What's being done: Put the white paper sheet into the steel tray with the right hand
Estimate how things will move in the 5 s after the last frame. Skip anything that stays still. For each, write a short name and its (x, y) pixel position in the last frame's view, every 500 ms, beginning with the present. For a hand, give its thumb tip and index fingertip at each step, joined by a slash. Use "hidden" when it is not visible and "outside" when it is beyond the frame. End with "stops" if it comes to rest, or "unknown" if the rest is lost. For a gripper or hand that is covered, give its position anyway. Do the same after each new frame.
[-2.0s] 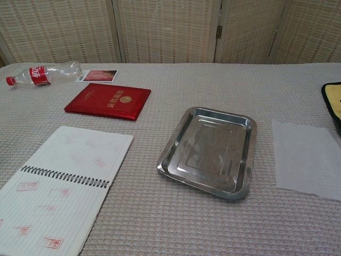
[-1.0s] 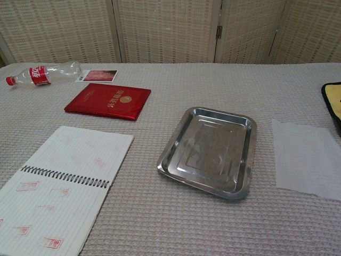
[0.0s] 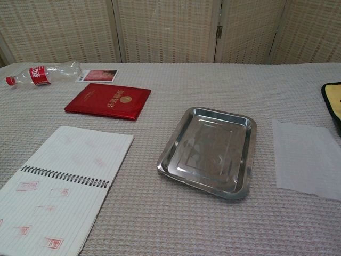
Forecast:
white paper sheet: (310, 159) (310, 159) (310, 159) (310, 158) (310, 158) (310, 158) (308, 153) (311, 117) (304, 77) (264, 68) (220, 109)
right robot hand: outside outside outside (340, 196)/(339, 180) (340, 189)/(340, 179) (340, 188)/(339, 185) (340, 174)/(340, 172) (340, 144)/(339, 141) (340, 65)/(338, 66) (300, 35)/(297, 39) (252, 101)/(246, 98)

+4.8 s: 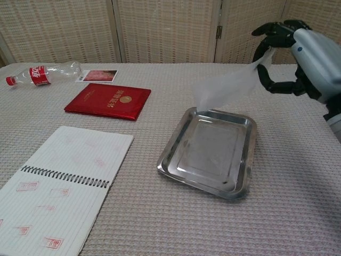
white paper sheet: (230, 84) (209, 137) (214, 143) (224, 148) (229, 151) (222, 151) (214, 149) (211, 150) stops
right robot hand: (260, 67)/(255, 63) (243, 140)/(236, 139) (251, 147)/(245, 147) (261, 151)/(255, 152) (266, 155)/(259, 155) (255, 160)/(248, 157) (241, 172)/(227, 148) (237, 180)/(213, 130) (242, 176)/(211, 132) (234, 177)/(200, 137) (242, 176)/(204, 140)

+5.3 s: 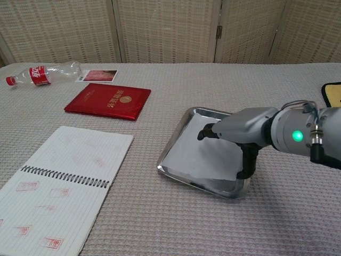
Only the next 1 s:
right robot hand: (237, 176)/(199, 139) (246, 170)/(207, 132) (254, 148)/(220, 95)

